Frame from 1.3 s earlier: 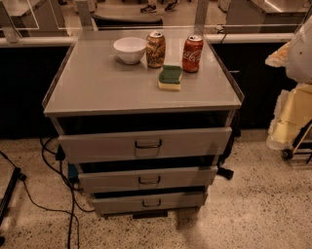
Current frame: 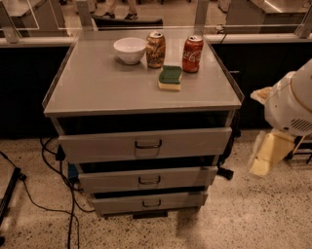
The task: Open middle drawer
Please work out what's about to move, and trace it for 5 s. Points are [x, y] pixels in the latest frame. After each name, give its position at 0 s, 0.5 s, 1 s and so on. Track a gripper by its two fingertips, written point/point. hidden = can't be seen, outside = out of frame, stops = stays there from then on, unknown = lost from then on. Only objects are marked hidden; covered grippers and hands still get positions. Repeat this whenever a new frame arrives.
robot gripper: [251, 95]/[255, 174] [238, 119]/[239, 191] [233, 131]/[233, 200] [232, 138]/[231, 206] [220, 149]/[219, 213] [209, 158]/[210, 216] [204, 163]/[206, 219] [201, 165]/[205, 220] [196, 168]/[199, 220] [193, 167]/[194, 218] [191, 163]/[190, 213]

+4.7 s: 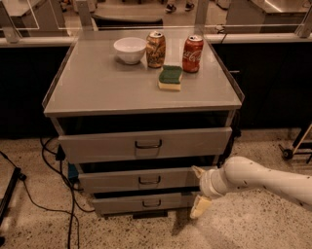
gray drawer with dark handle: [147, 173] [147, 173] [147, 173] [147, 173] [147, 173] [147, 174] [147, 175] [147, 179] [148, 185] [148, 192] [148, 196]
robot gripper: [192, 167]/[193, 217] [190, 162]/[190, 211] [188, 159]/[188, 205] [185, 158]/[184, 202] [182, 160]/[181, 202] [183, 161]/[181, 204] [183, 163]/[183, 206] [186, 170]/[190, 215] [188, 178]/[197, 223] [190, 188]/[204, 229] [194, 194]/[210, 232]

